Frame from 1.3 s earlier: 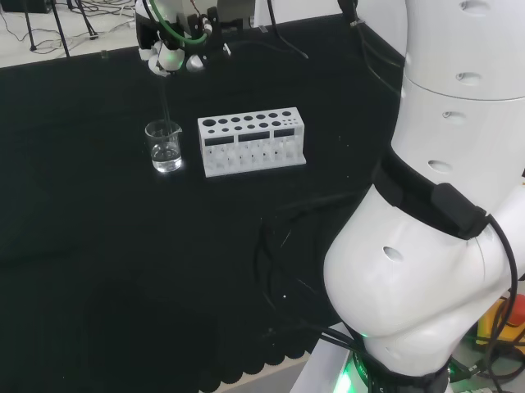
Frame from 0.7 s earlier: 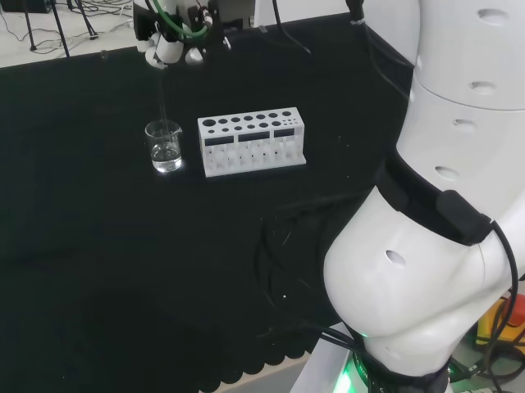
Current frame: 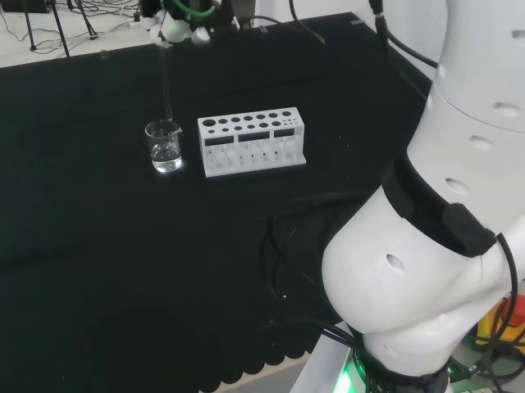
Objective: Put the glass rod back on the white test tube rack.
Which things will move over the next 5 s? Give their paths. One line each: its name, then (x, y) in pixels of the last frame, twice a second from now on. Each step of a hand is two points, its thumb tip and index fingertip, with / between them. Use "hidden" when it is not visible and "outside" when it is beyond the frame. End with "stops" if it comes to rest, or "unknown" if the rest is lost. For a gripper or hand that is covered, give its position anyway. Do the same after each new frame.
clear glass rod: (165, 72) (211, 59) (226, 63) (218, 73) (219, 77) (219, 81) (219, 85) (221, 91) (222, 97) (223, 104) (224, 108)
five-fingered robot hand: (157, 32)/(163, 43) (204, 17)/(210, 29) (220, 21)/(225, 34) (211, 31)/(217, 43) (211, 36)/(217, 48) (212, 40)/(218, 52) (212, 44)/(219, 56) (214, 51)/(221, 63) (217, 57)/(223, 70) (218, 65)/(224, 77) (218, 68)/(227, 81)

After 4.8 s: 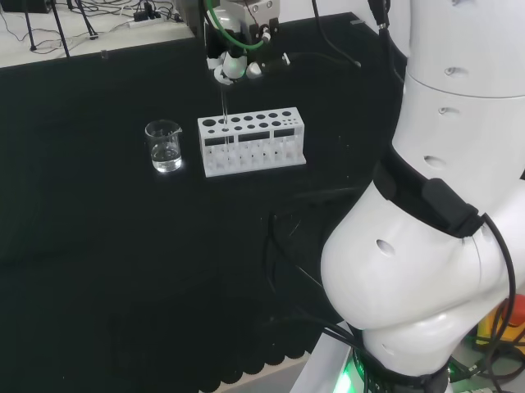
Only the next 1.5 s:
five-fingered robot hand: (219, 70)/(225, 81) (218, 65)/(230, 82) (216, 61)/(235, 83) (215, 57)/(240, 84)

